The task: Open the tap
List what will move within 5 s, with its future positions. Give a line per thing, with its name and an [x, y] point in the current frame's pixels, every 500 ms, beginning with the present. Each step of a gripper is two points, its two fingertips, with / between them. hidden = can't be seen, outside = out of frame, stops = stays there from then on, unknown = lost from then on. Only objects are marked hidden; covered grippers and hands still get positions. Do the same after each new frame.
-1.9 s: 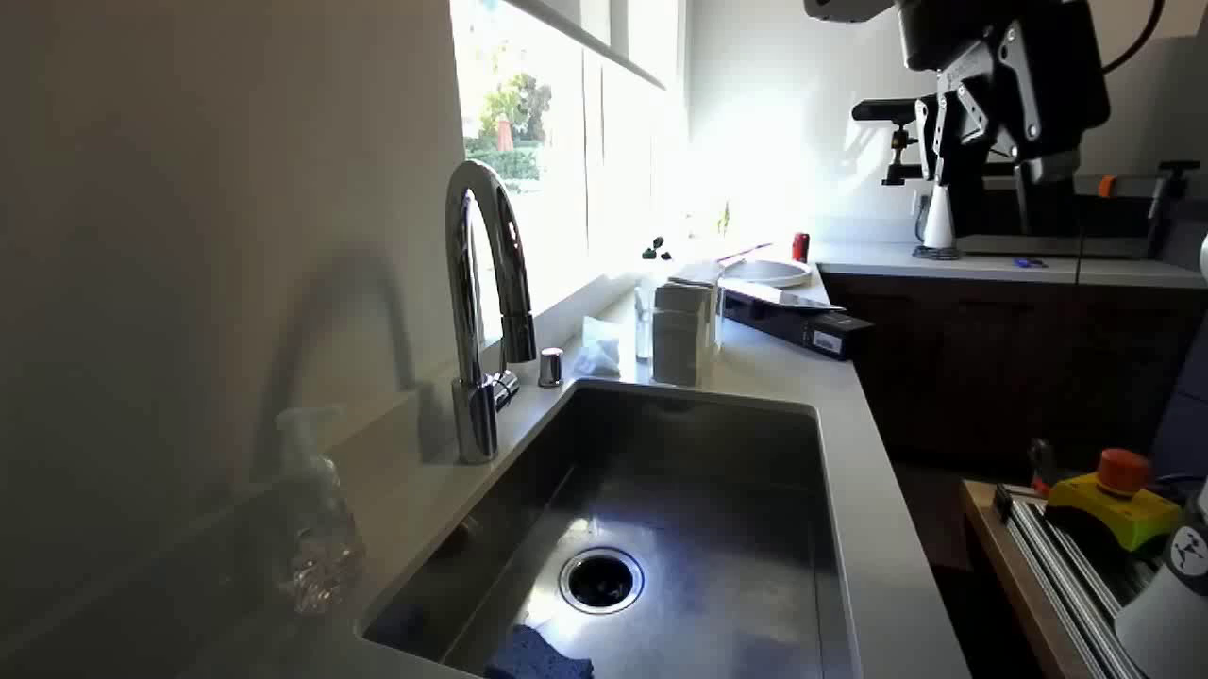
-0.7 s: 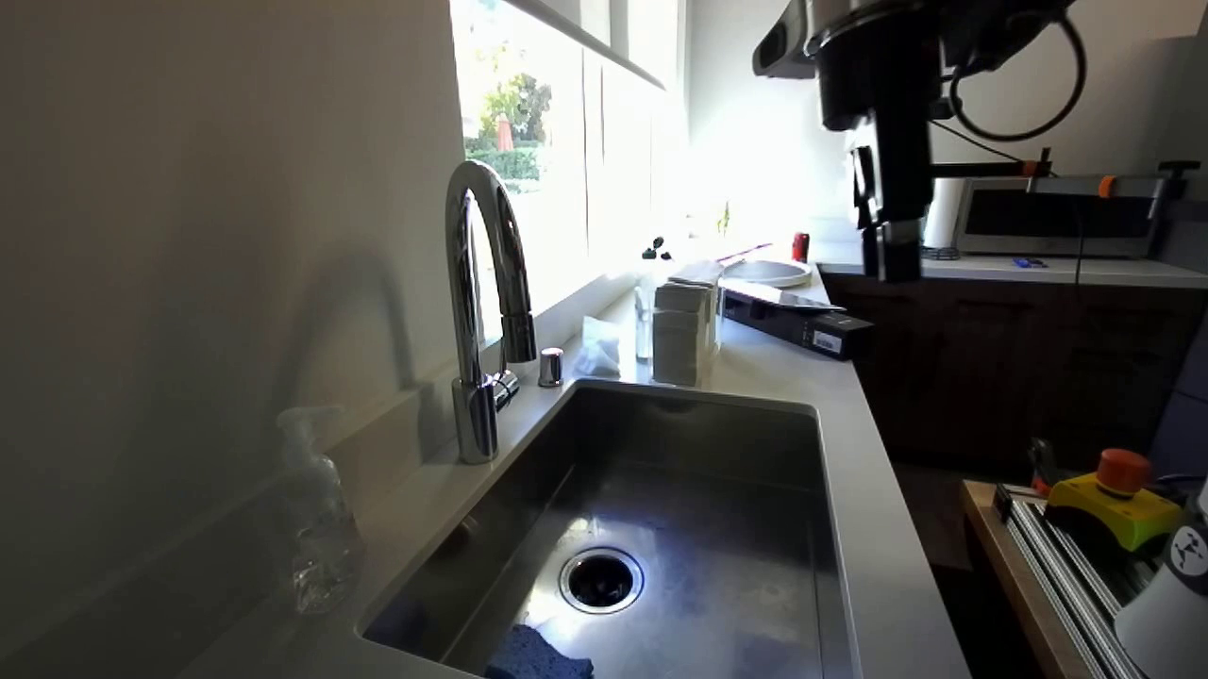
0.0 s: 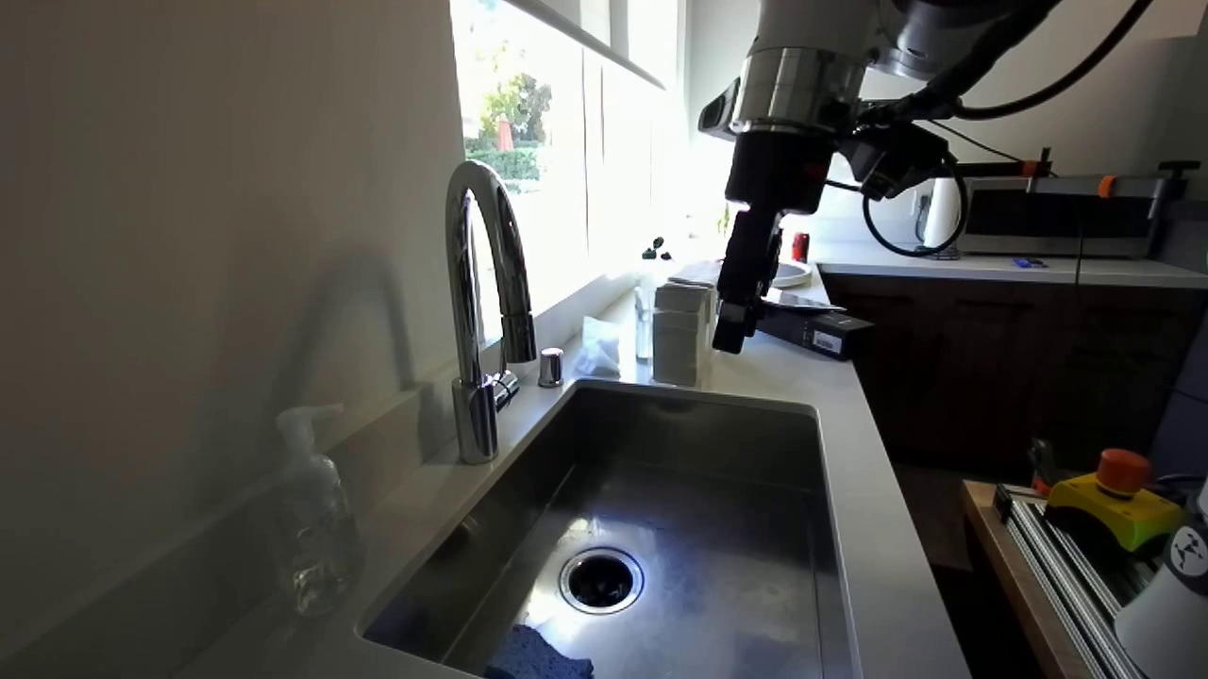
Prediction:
gripper: [740, 336]/[727, 352] [740, 336]/[727, 353] [719, 383]/[713, 411] [691, 400]/[676, 428] [686, 394]/[669, 420] [653, 355]/[621, 369] [589, 319]/[553, 328] [575, 312]/[540, 322] [566, 309]/[533, 321] [533, 317]/[503, 335] [520, 325]/[492, 343]

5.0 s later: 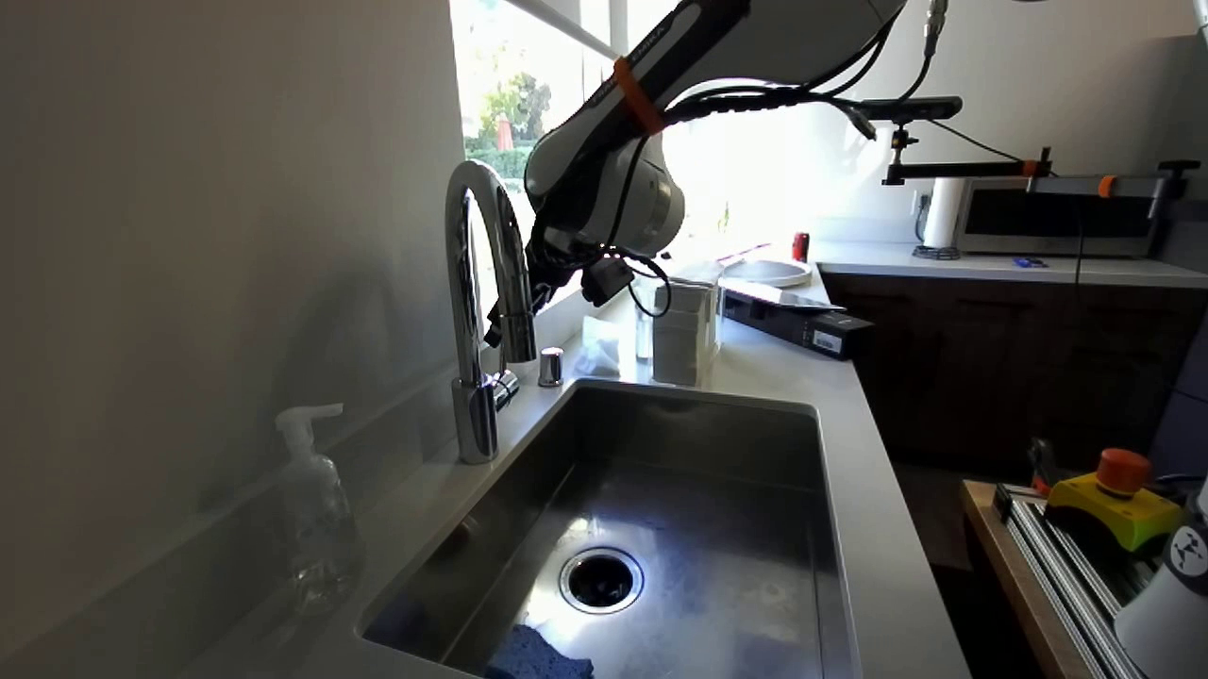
gripper: [520, 325]/[492, 343] [520, 329]/[493, 346] [522, 325]/[495, 342] [526, 325]/[500, 342] [528, 320]/[501, 337] [523, 312]/[496, 327] [531, 302]/[506, 318] [561, 299]/[551, 314] [589, 300]/[598, 316] [611, 303]/[638, 322] [638, 300]/[674, 317]

